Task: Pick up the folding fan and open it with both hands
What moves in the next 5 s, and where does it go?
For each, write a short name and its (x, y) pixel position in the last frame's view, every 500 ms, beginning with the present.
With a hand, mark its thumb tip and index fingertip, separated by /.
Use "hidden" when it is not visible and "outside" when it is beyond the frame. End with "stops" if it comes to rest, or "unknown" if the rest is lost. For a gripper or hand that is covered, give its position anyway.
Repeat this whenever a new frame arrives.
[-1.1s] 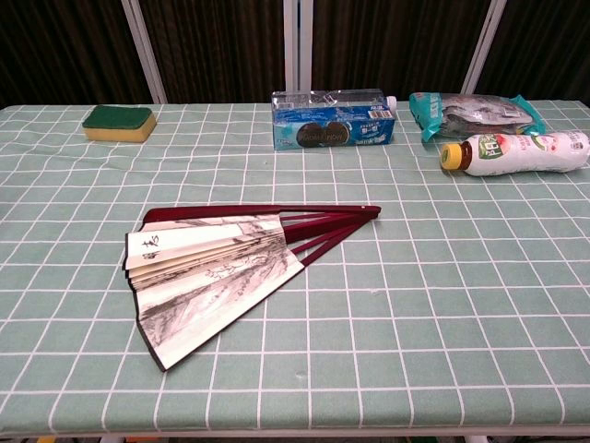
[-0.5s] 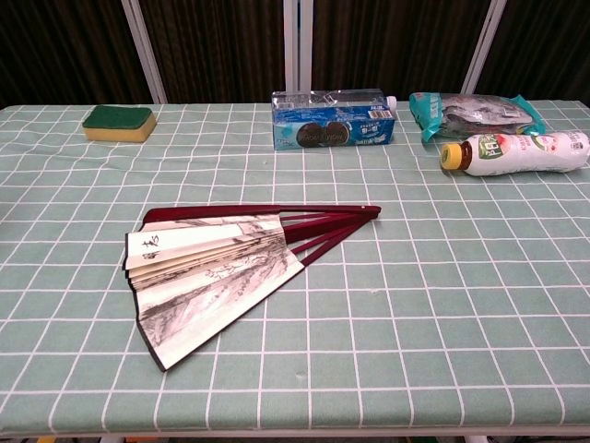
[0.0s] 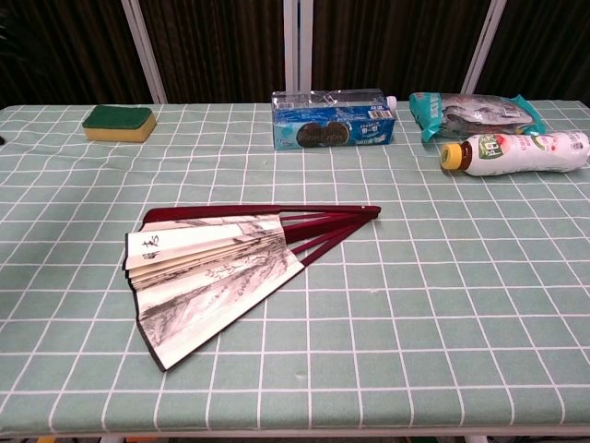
paper folding fan with dark red ribs: (224, 264) (224, 264) (224, 264) (224, 264) (223, 264) (205, 236) (151, 120) (165, 82) (191, 77) (202, 72) (215, 66)
left robot hand: (4, 141)/(44, 72) (161, 174)/(193, 144) (220, 200)/(247, 179) (235, 216)/(258, 194) (238, 224)/(253, 205) (228, 190)/(229, 172) (164, 61)/(161, 39) outside outside outside outside
right robot hand: outside outside outside outside outside outside (588, 125)/(572, 110) (467, 142)/(426, 108) (360, 132)/(332, 92) (329, 105)/(323, 77) (341, 76)/(345, 63)

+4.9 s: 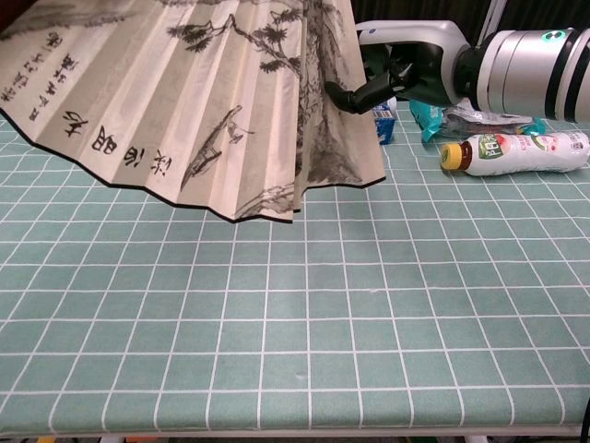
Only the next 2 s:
paper folding fan with dark red ribs: (207, 66) (244, 63) (258, 81) (270, 117) (283, 181)
left robot hand: outside (120, 30)/(81, 7) (122, 79)/(77, 57) (142, 132)/(122, 114) (155, 213)/(143, 199)
right robot hand: (326, 85)/(330, 72) (399, 39)/(406, 28) (445, 32)/(439, 14) (457, 82)/(437, 55) (461, 167)/(430, 100)

